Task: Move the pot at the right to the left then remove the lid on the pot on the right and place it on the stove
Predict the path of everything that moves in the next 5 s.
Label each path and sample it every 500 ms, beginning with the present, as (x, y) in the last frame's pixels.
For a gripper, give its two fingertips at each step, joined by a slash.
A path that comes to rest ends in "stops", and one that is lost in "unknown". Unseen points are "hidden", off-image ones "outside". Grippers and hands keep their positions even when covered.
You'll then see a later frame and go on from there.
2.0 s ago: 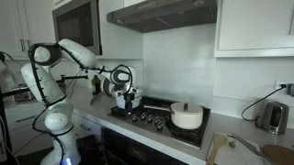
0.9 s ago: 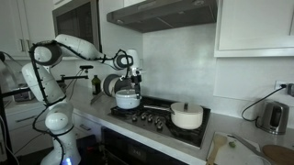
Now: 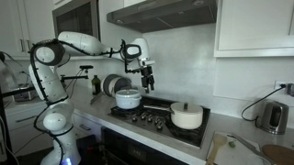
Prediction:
cream saucepan with metal handle: (185, 117) (185, 117) (185, 117) (185, 117) (185, 117) (185, 117) (185, 117) (185, 116) (185, 116) (184, 114) (182, 112)
gripper: (148, 93)/(153, 90) (156, 97)/(158, 94) (160, 103)/(160, 99) (161, 105)/(159, 101) (162, 108)/(159, 103) (163, 110)/(160, 105) (163, 111)/(162, 109) (164, 111)/(163, 110) (164, 111)/(163, 110) stops

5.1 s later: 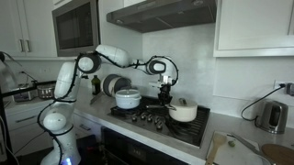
cream saucepan with metal handle: (181, 111) (178, 110) (174, 109) (170, 108) (165, 107) (162, 106) (159, 106) stops
flat cream pot lid: (183, 103) (180, 102) (176, 101) (171, 100) (166, 99) (163, 99) (160, 98) stops
gripper: (165, 109)/(163, 108) (165, 109)/(162, 108) (164, 109)/(160, 108) (160, 108)/(156, 107) (155, 108)/(151, 107) (152, 107)/(149, 106) (149, 106)/(146, 106) (148, 106)/(145, 105) (149, 106)/(144, 105) (150, 105)/(141, 102) (154, 103)/(143, 102)

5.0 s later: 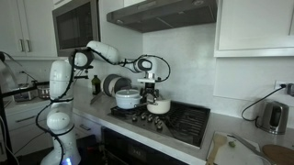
gripper: (154, 103)/(143, 102) (156, 99)/(145, 98) (158, 92)/(148, 91) (159, 88)/(149, 87) (159, 88)/(149, 87) (158, 90)/(148, 89) (160, 91)/(150, 90) (162, 89)/(151, 88) (163, 91)/(154, 90) (166, 92)/(157, 92) (165, 92)/(157, 92)

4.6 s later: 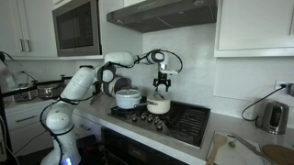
flat cream pot lid: (159, 98) (159, 98) (159, 98) (159, 98) (159, 98) (159, 98) (158, 97) (159, 95) (160, 92) (165, 92) (172, 92)
gripper: (166, 92)/(157, 92) (165, 92)/(156, 92) (163, 94)/(155, 94) (163, 96)/(154, 95) (161, 96)/(155, 96) (159, 96)/(157, 96) (159, 96)/(157, 96) (158, 94)/(156, 94) (160, 90)/(157, 90) (165, 89)/(163, 89) (172, 90)/(169, 90)

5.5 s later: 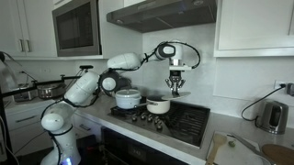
flat cream pot lid: (176, 96) (179, 101) (179, 107) (180, 113) (179, 116) (179, 118) (178, 120) stops
gripper: (176, 94)/(173, 94) (179, 99)/(175, 99) (181, 107)/(177, 106) (180, 110)/(177, 110) (180, 113)/(177, 113) (180, 116)/(176, 115) (179, 117)/(176, 116) (178, 118)/(175, 117) stops

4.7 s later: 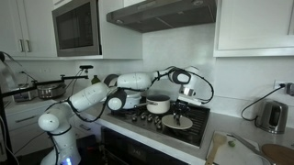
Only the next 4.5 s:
gripper: (178, 119)/(175, 118) (177, 120)/(174, 119) (177, 120)/(174, 119) (177, 120)/(174, 119) (177, 120)/(174, 119) (179, 119)/(172, 117) (182, 117)/(170, 113) (183, 110)/(170, 107) (184, 102)/(172, 101) (184, 92)/(172, 93)

